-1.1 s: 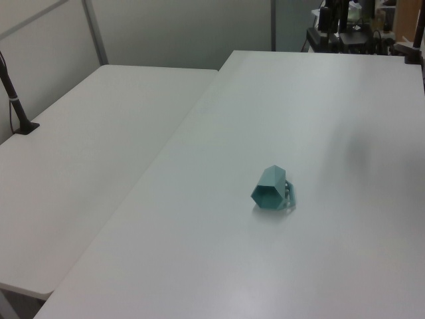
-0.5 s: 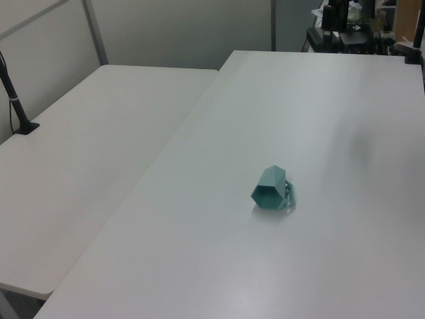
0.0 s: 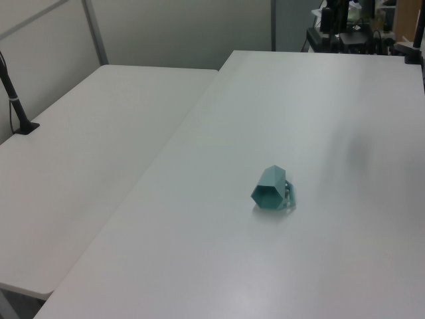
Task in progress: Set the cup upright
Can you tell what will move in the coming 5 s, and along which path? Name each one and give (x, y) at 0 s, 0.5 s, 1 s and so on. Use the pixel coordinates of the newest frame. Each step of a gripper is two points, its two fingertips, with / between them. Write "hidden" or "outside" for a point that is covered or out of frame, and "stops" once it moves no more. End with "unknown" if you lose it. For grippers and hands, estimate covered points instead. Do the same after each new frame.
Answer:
gripper: (333, 34)/(325, 45) (301, 50)/(290, 67) (287, 91)/(274, 121) (275, 107)/(263, 142) (272, 143)/(265, 181) (266, 166)/(262, 203) (267, 167)/(263, 202) (270, 166)/(267, 198) (269, 174)/(268, 194) (265, 175)/(265, 178) (266, 173)/(265, 177)

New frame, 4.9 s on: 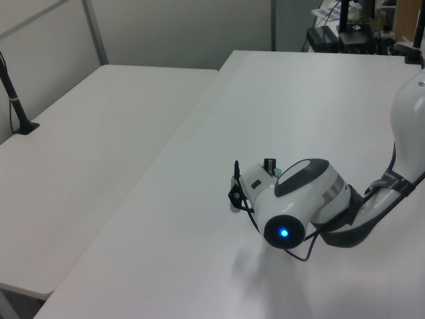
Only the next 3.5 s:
teal hexagonal cup: (269, 187) (265, 161) (277, 123) (305, 111) (317, 110) (317, 123) stops
gripper: (265, 174)/(265, 178) (266, 156)/(266, 157) (275, 102)/(274, 103) (311, 102)/(310, 102) (323, 103)/(322, 103) (321, 115)/(320, 116) (323, 115)/(318, 119) (333, 95)/(318, 107)

